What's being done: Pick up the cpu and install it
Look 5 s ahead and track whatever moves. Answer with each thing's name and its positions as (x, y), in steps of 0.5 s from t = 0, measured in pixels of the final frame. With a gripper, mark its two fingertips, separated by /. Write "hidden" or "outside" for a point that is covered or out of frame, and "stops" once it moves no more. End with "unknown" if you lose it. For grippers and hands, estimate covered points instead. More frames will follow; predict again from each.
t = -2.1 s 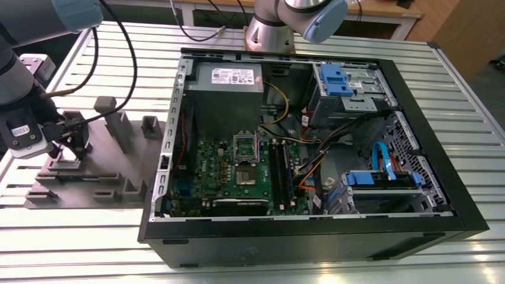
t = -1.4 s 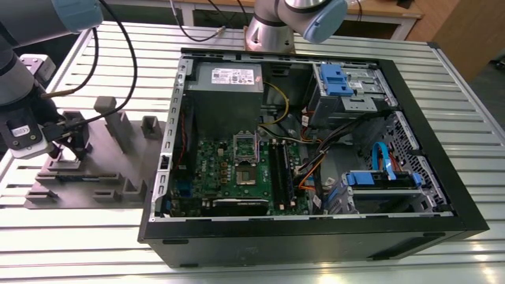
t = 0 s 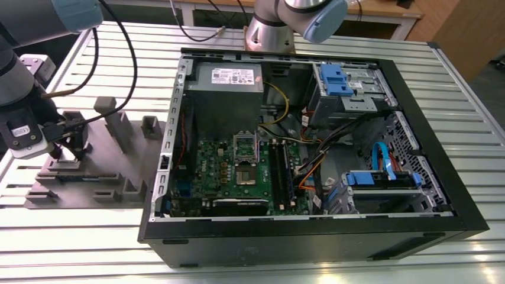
silver square CPU: (68, 155) (68, 155) (67, 155) (65, 153) (65, 153) (65, 153) (65, 153) (61, 149) (57, 145) (54, 141) (51, 138)
gripper: (83, 162)/(63, 163) (83, 162)/(63, 163) (81, 161)/(61, 161) (80, 159)/(60, 160) (80, 159)/(60, 160) (80, 159)/(60, 159) (80, 159)/(59, 159) (77, 156)/(56, 156) (73, 151)/(52, 151) (70, 148)/(49, 148) (68, 145)/(46, 145)

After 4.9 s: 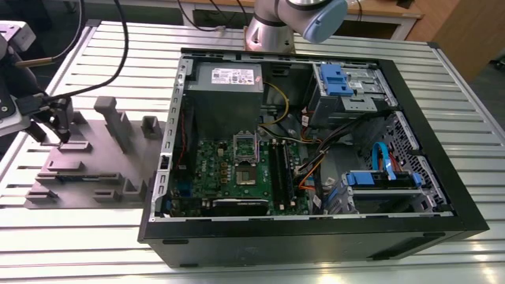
silver square CPU: (51, 139) (48, 135) (47, 133) (46, 132) (46, 132) (45, 131) (44, 129) (41, 127) (40, 124) (38, 123) (36, 121)
gripper: (68, 146)/(46, 146) (65, 143)/(43, 143) (63, 140)/(41, 141) (63, 140)/(40, 140) (62, 140)/(40, 140) (62, 139)/(40, 140) (61, 138)/(38, 138) (58, 135)/(35, 135) (57, 133)/(33, 133) (55, 131)/(31, 131) (54, 130)/(30, 130)

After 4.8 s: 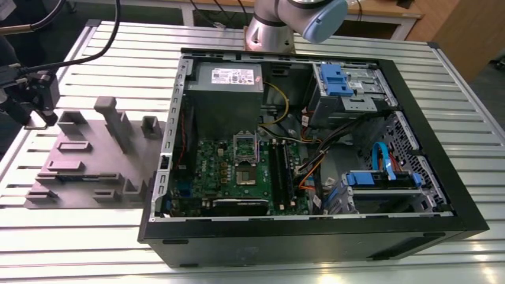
silver square CPU: (36, 121) (36, 121) (35, 121) (33, 119) (31, 116) (30, 115) (29, 113) stops
gripper: (54, 130)/(30, 130) (54, 130)/(30, 130) (53, 129)/(30, 129) (52, 128)/(28, 128) (50, 125)/(25, 125) (48, 123)/(23, 123) (47, 122)/(22, 122) stops

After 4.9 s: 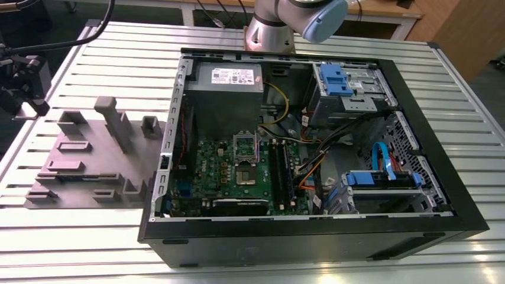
silver square CPU: (27, 110) (26, 110) (26, 110) (25, 109) (25, 108) (23, 107) (22, 106) (19, 104) (17, 102) stops
gripper: (45, 120)/(20, 120) (45, 120)/(20, 119) (44, 119)/(19, 119) (43, 118)/(18, 118) (43, 118)/(18, 118) (43, 117)/(17, 117) (41, 115)/(16, 115) (39, 113)/(13, 113) (36, 110)/(10, 110) stops

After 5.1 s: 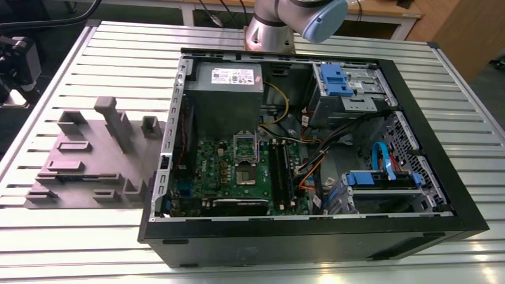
silver square CPU: (15, 99) (13, 97) (13, 96) (13, 95) (16, 96) (20, 96) (23, 96) (27, 96) (32, 96) (36, 97) (41, 97)
gripper: (35, 108)/(9, 108) (34, 107)/(7, 107) (33, 106)/(6, 106) (33, 106)/(6, 106) (35, 106)/(8, 106) (38, 106)/(12, 106) (42, 106)/(16, 106) (47, 106)/(20, 106) (51, 106)/(24, 106) (55, 106)/(29, 106) (60, 106)/(33, 106)

